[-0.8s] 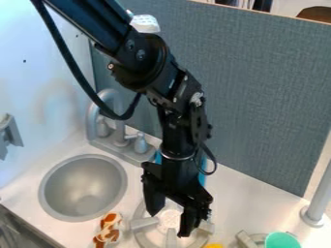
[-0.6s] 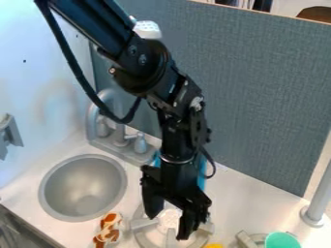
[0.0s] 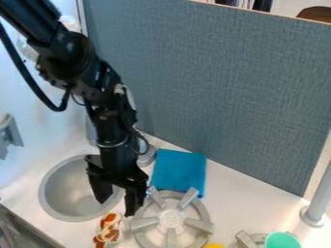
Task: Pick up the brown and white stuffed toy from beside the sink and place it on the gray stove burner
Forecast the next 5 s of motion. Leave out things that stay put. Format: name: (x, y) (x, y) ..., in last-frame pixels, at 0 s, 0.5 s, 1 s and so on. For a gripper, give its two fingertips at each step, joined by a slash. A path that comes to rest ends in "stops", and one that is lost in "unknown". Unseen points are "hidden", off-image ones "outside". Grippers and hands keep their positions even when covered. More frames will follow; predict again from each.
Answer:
brown and white stuffed toy: (108, 231) (108, 231) (108, 231) (108, 231) (108, 229) (105, 230) (132, 202) (175, 197) (160, 211) (161, 216) (160, 215)
black robot gripper: (101, 202)/(129, 216) (91, 214)/(122, 222) (84, 218)/(117, 221) (86, 225)/(119, 224) (93, 231)/(126, 225) (94, 237)/(123, 234) (126, 203)/(152, 208) (169, 200)/(193, 208) (153, 215)/(175, 224) (155, 220)/(178, 228) (154, 219)/(176, 227)

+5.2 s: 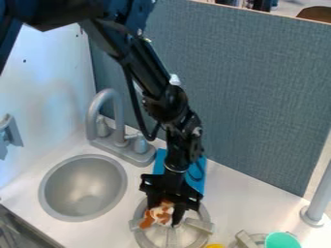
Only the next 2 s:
brown and white stuffed toy: (160, 214) (156, 210) (174, 213) stops
black robot gripper: (153, 218)/(174, 226) (144, 209)/(174, 218) (143, 193)/(176, 202) (152, 199)/(186, 213) (170, 211)/(204, 231)

